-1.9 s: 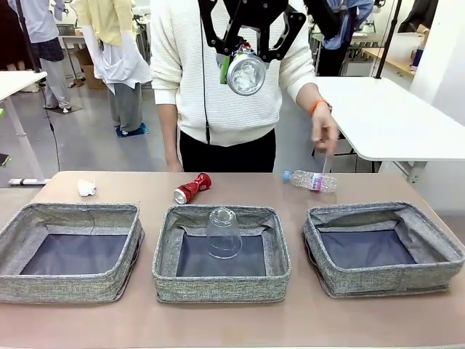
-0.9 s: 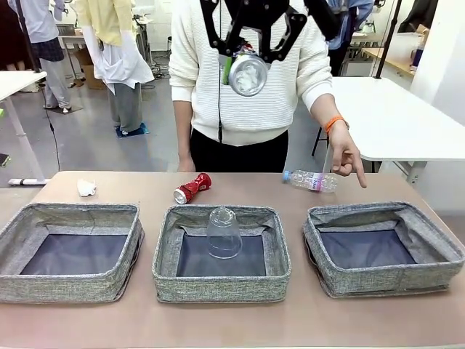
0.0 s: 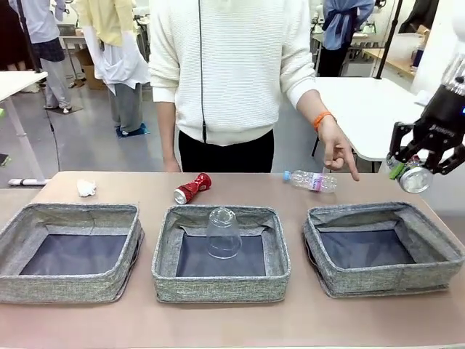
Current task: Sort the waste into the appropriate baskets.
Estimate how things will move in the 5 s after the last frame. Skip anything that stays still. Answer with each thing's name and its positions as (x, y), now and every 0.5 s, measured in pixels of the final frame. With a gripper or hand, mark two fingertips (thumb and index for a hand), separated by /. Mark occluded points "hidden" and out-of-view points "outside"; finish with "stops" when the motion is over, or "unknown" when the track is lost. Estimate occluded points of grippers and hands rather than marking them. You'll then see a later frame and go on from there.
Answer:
crushed black Pepsi can: (411, 174) (395, 208) (379, 242) (376, 252) stops
hand on the left: (180, 177)/(175, 186) (180, 177)/(175, 186) (180, 177)/(175, 186) (179, 177)/(173, 186) (174, 177)/(169, 186) (167, 177)/(162, 187) (162, 177)/(157, 186) (169, 174)/(163, 182) (175, 171)/(169, 179) (186, 159)/(179, 173) (197, 146)/(188, 166)
hand on the right: (328, 164)/(357, 180) (326, 165)/(357, 181) (325, 165)/(356, 181) (297, 150)/(305, 160) (273, 146)/(266, 151) (262, 163)/(262, 170) (254, 176)/(260, 185) (255, 175)/(261, 185) (256, 174)/(263, 184) (262, 175)/(268, 184) (267, 176)/(273, 185)
robot's right gripper: (409, 184)/(391, 176) (410, 204)/(392, 195) (415, 205)/(387, 191) (420, 203)/(380, 182) (381, 162)/(361, 121) (393, 161)/(395, 107) (394, 153)/(398, 98) stops

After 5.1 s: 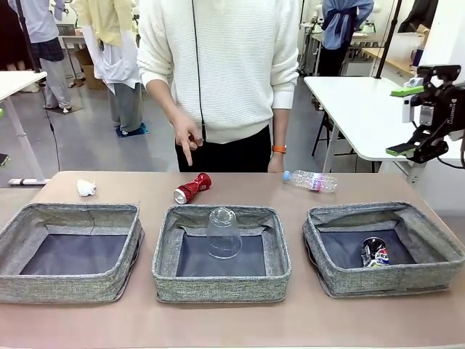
robot's left gripper: outside/(5, 158) outside/(4, 160) (14, 100)/outside (35, 76)/outside (109, 105)/(71, 109) (146, 154)/(116, 156) (152, 152)/(122, 153) (192, 163)/(165, 160) (189, 177)/(163, 174) (196, 182)/(171, 179) (204, 186)/(181, 183)

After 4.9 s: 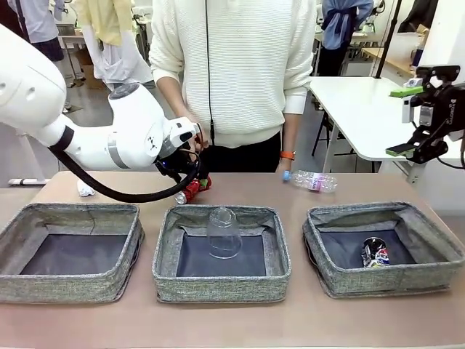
crushed red cola can: (193, 188) (193, 188) (193, 189) (194, 189) (195, 190) (208, 156) (198, 133) (215, 97) (233, 61) (244, 58) (243, 64)
hand on the left: (202, 149)/(195, 167) (202, 149)/(195, 167) (202, 149)/(195, 167) (202, 149)/(195, 167) (201, 149)/(193, 167) (192, 159)/(183, 167) (168, 175)/(163, 185) (165, 176)/(160, 185) (163, 176)/(158, 185) (179, 177)/(174, 186) (182, 177)/(177, 186)
hand on the right: (276, 178)/(280, 187) (276, 178)/(280, 187) (276, 178)/(280, 187) (276, 178)/(280, 187) (274, 178)/(279, 187) (267, 177)/(272, 186) (255, 176)/(261, 185) (255, 176)/(260, 185) (254, 177)/(260, 185) (267, 178)/(272, 187) (272, 179)/(276, 188)
robot's left gripper: (204, 185)/(181, 181) (206, 191)/(185, 186) (203, 194)/(189, 190) (198, 196)/(190, 193) (200, 195)/(192, 193) (221, 160)/(212, 159) (208, 135)/(196, 137) (212, 134)/(200, 136) (245, 66)/(228, 69) (255, 67)/(237, 68) (254, 73)/(236, 73)

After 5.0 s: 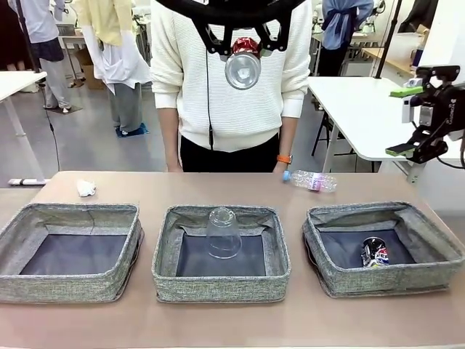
crushed red cola can: (243, 64) (244, 63) (244, 63) (244, 63) (269, 98) (299, 143) (330, 187) (366, 203) (371, 207) (346, 238) (346, 246)
hand on the right: (272, 179)/(276, 188) (275, 179)/(279, 188) (267, 169)/(270, 175) (292, 150)/(296, 160) (304, 150)/(313, 162) (311, 155)/(326, 169) (318, 160)/(339, 175) (315, 163)/(336, 176) (312, 163)/(335, 176) (310, 163)/(334, 177) (257, 147)/(259, 153)
robot's left gripper: (254, 73)/(236, 73) (254, 72)/(237, 73) (254, 72)/(237, 73) (254, 72)/(237, 73) (254, 72)/(237, 73) (256, 75)/(238, 75) (336, 173)/(319, 173) (371, 205)/(357, 206) (394, 201)/(358, 201) (394, 206)/(357, 205) (406, 203)/(360, 202)
robot's right gripper: (394, 153)/(397, 99) (394, 153)/(397, 99) (394, 153)/(397, 99) (394, 153)/(397, 99) (394, 153)/(397, 99) (395, 155)/(399, 101) outside outside stops

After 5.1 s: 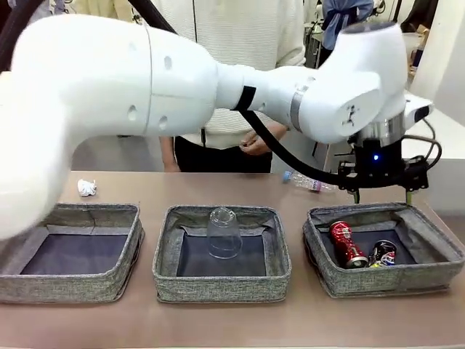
hand on the left: (180, 177)/(175, 186) (169, 176)/(164, 185) (163, 175)/(158, 185) (163, 176)/(158, 185) (177, 177)/(172, 186) stops
hand on the right: (243, 143)/(240, 148) (252, 163)/(254, 170) (257, 176)/(263, 184) (257, 177)/(263, 185) (264, 178)/(270, 187) (269, 178)/(274, 187) (278, 157)/(279, 167) (286, 146)/(300, 161) stops
robot's left gripper: (410, 200)/(362, 199) (318, 150)/(270, 162) (147, 135)/(119, 172) (51, 113)/(39, 163) (17, 88)/(15, 143) (30, 95)/(25, 149) stops
robot's right gripper: outside outside (384, 177)/(384, 128) (377, 164)/(381, 116) (395, 159)/(403, 110) (391, 160)/(398, 111) (391, 160)/(398, 111) (391, 160)/(398, 111) (391, 160)/(398, 111) (383, 166)/(384, 122) (351, 173)/(331, 162)

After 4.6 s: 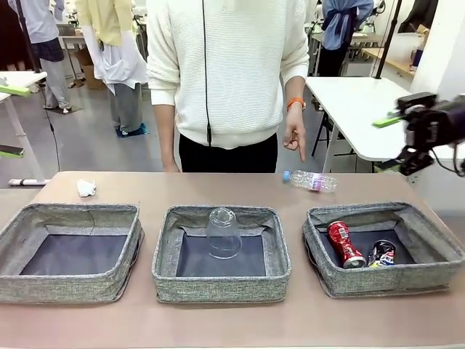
clear plastic bottle with blue cap: (310, 181) (310, 181) (310, 181) (310, 181) (310, 181) (310, 181) (310, 181) (310, 182) (312, 180) (316, 175) (335, 159)
hand on the right: (285, 144)/(303, 161) (285, 144)/(303, 161) (284, 144)/(303, 161) (284, 144)/(303, 161) (284, 144)/(303, 162) (284, 144)/(302, 162) (282, 144)/(301, 162) (281, 144)/(300, 162) (281, 144)/(299, 162) (280, 143)/(297, 160) (272, 142)/(288, 161)
robot's right gripper: (372, 168)/(367, 130) (357, 169)/(336, 163) (368, 143)/(346, 153) (365, 159)/(345, 171) (337, 160)/(319, 171) (325, 166)/(309, 176) (320, 173)/(305, 182) (316, 179)/(309, 184) (316, 180)/(310, 184) (316, 180)/(312, 182) (337, 161)/(332, 162)

